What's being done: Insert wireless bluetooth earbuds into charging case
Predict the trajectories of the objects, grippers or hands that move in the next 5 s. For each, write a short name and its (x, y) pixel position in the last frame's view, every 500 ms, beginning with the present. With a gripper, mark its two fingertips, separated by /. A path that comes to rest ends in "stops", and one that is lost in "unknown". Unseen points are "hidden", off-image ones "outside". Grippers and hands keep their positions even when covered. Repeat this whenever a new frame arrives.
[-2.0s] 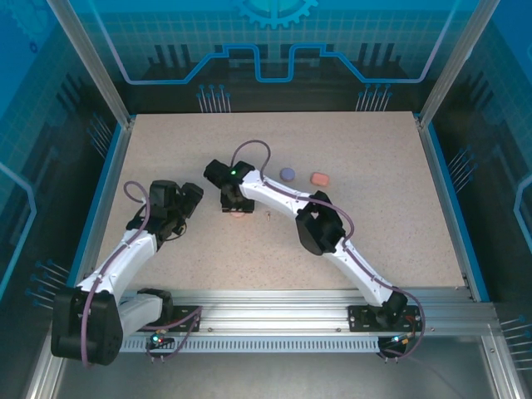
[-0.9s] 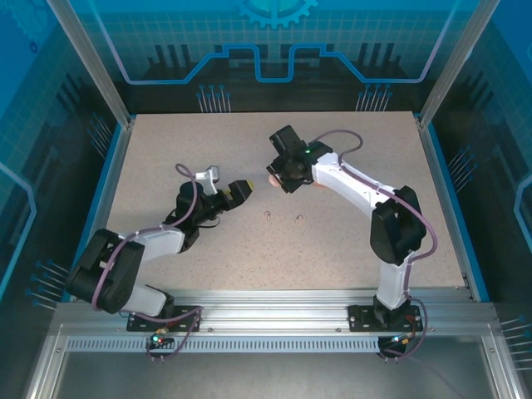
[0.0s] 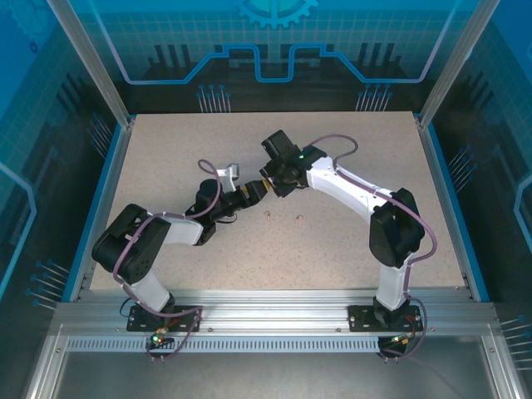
robot's left gripper: (259, 185)/(269, 182) (262, 182)/(269, 179) (266, 179)/(270, 178) (267, 178)/(270, 176) (267, 176)/(270, 175) (267, 178)/(269, 177) (267, 187)/(269, 186) (268, 188)/(270, 188) (269, 193)/(270, 193) (268, 190)/(269, 190) (267, 188)/(269, 188)
robot's right gripper: (270, 173)/(276, 184) (268, 172)/(275, 183) (268, 171)/(275, 182) (269, 170)/(275, 181) (269, 169)/(276, 180) (269, 160)/(280, 180) (295, 157)/(310, 176) (287, 178)/(303, 184) (278, 181)/(292, 182) (275, 193)/(287, 194) (283, 193)/(295, 196)

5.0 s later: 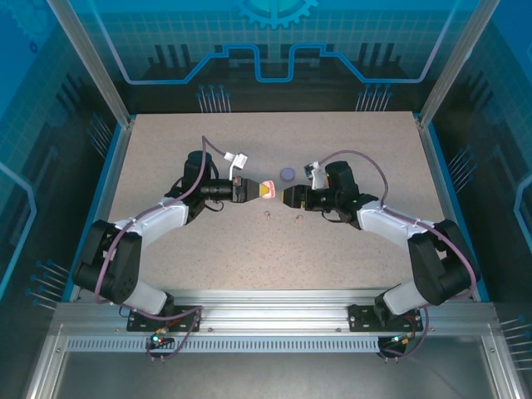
round pink charging case: (268, 190) (268, 189) (267, 188) (267, 187) (268, 185) (271, 182) (274, 180) (277, 178) stops
robot's left gripper: (267, 188)/(269, 188) (267, 186)/(269, 187) (267, 186)/(269, 186) (268, 186)/(270, 187) (268, 185)/(269, 186) (257, 188)/(271, 188) (232, 182)/(253, 180) (229, 183)/(251, 181) (257, 172)/(272, 174) (260, 177)/(272, 182) (267, 177)/(273, 180)
robot's right gripper: (283, 193)/(295, 196) (282, 195)/(291, 196) (277, 191)/(286, 193) (273, 187)/(280, 188) (274, 187)/(274, 187) (282, 182)/(282, 182) (288, 182)/(288, 182) (290, 179)/(290, 179) (289, 173)/(290, 173) stops

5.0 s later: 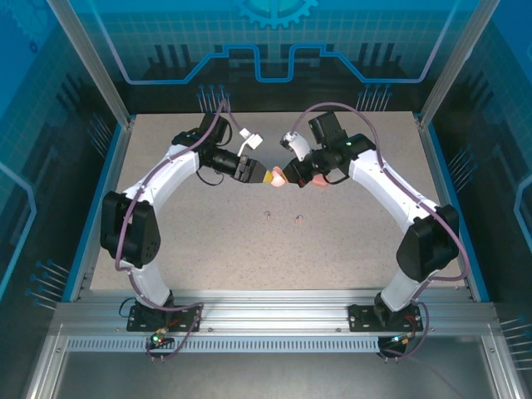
round pink charging case: (278, 177) (276, 173) (276, 174) (276, 174) (276, 174) (276, 174) (272, 172) (258, 166) (245, 152) (230, 132) (220, 116)
robot's left gripper: (267, 177)/(273, 180) (270, 177)/(274, 179) (275, 178)/(278, 180) (276, 180)/(278, 181) (275, 178)/(278, 179) (275, 177)/(277, 178) (272, 177)/(274, 178) (260, 168)/(263, 169) (244, 153)/(248, 156) (229, 129)/(234, 132) (220, 118)/(226, 121)
robot's right gripper: (287, 173)/(287, 173) (284, 169)/(284, 169) (284, 170)/(284, 170) (284, 170)/(284, 170) (284, 170)/(284, 170) (284, 170)/(285, 170) (286, 163)/(300, 156) (304, 154)/(324, 152) (296, 185)/(318, 186) (280, 193)/(303, 193) (268, 199)/(289, 198)

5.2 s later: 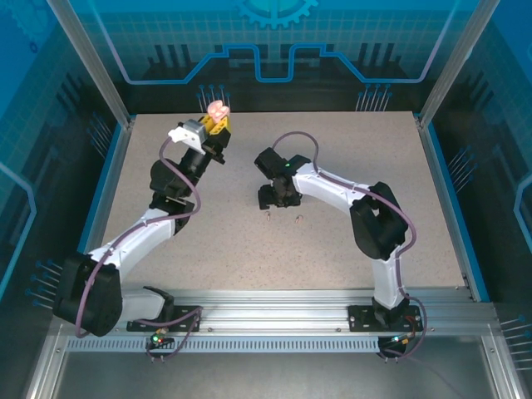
round pink charging case: (218, 111) (219, 110) (219, 110) (219, 110) (219, 110) (220, 110) (221, 110) (224, 112) (228, 116) (235, 122) (245, 131)
robot's left gripper: (217, 112)/(223, 115) (218, 110)/(225, 113) (219, 110)/(225, 113) (219, 110)/(225, 113) (219, 110)/(225, 113) (219, 110)/(225, 113) (220, 111)/(226, 114) (224, 113)/(229, 116) (227, 115)/(233, 118) (233, 121)/(239, 125) (246, 131)/(251, 136)
robot's right gripper: (269, 201)/(289, 200) (265, 206)/(281, 204) (262, 208)/(275, 207) (263, 211)/(274, 210) (264, 211)/(273, 210) (267, 210)/(275, 210) (268, 210)/(272, 210) (274, 198)/(277, 198) (285, 162)/(289, 162) (281, 122)/(286, 122) (269, 112)/(273, 110)

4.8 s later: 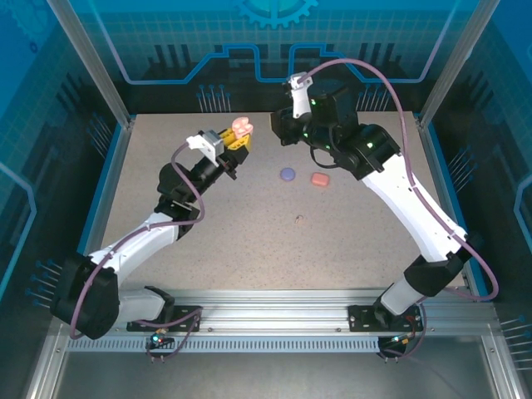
round pink charging case: (242, 128) (249, 135) stops
robot's left gripper: (241, 128)/(246, 132) (248, 134)/(253, 138) stops
robot's right gripper: (277, 113)/(281, 112) (252, 115)/(256, 112) (245, 123)/(249, 120) (246, 127)/(250, 125) (252, 123)/(255, 121) (252, 122)/(254, 121) (254, 124)/(256, 122) (254, 124)/(256, 123) (253, 122)/(255, 121) (252, 123)/(254, 122) (252, 127)/(253, 126)

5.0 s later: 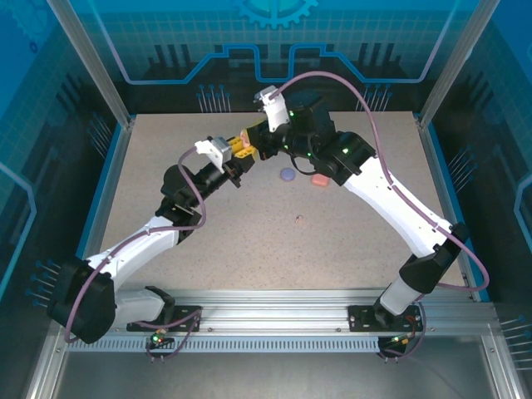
robot's right gripper: (252, 126)/(253, 126) (252, 130)/(254, 129) (242, 136)/(257, 127) (288, 110)/(311, 108) (297, 161)/(320, 164) (295, 194)/(316, 199) (294, 207)/(309, 215) (295, 213)/(306, 218) (297, 215)/(307, 219) (300, 216)/(311, 220) (298, 209)/(310, 213)

